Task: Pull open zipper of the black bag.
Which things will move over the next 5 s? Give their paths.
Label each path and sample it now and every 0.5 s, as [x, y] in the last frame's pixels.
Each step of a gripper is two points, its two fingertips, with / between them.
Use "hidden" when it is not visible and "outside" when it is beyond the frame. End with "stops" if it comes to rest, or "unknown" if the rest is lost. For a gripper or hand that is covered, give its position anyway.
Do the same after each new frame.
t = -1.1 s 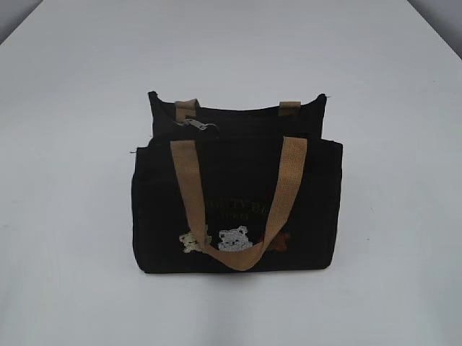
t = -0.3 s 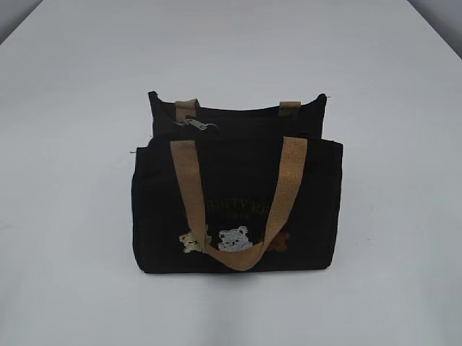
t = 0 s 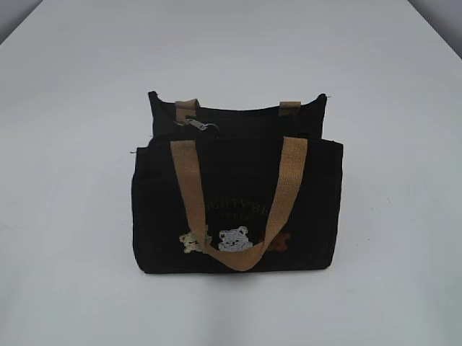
metal zipper pull with ring: [201, 126] [201, 126] [201, 126] [201, 126] [200, 119] [198, 118] [197, 118] [200, 117] [211, 111] [270, 110] [368, 107]
robot's left gripper: outside outside [49, 111]/[77, 93] [146, 126]/[174, 112] [170, 109]/[173, 108] stops
robot's right gripper: outside outside outside [354, 119]/[386, 92] [217, 107]/[237, 80] [196, 116]/[208, 98] [209, 123]/[217, 110] [210, 117]/[212, 115] [228, 106]/[228, 106] [290, 100]/[290, 100] [388, 100]/[388, 100]

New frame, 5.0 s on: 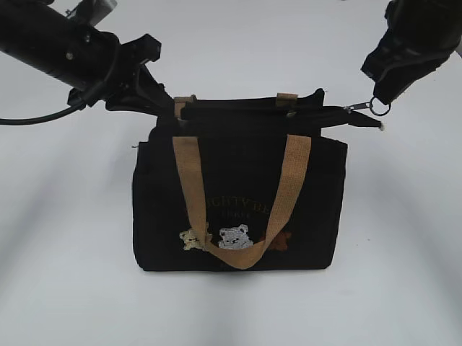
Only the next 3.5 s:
robot's left gripper: [172, 110]/[173, 110] [156, 108]/[172, 102] outside/[21, 160] outside stops
robot's right gripper: [386, 100]/[386, 100] [371, 98]/[399, 90] outside outside stops

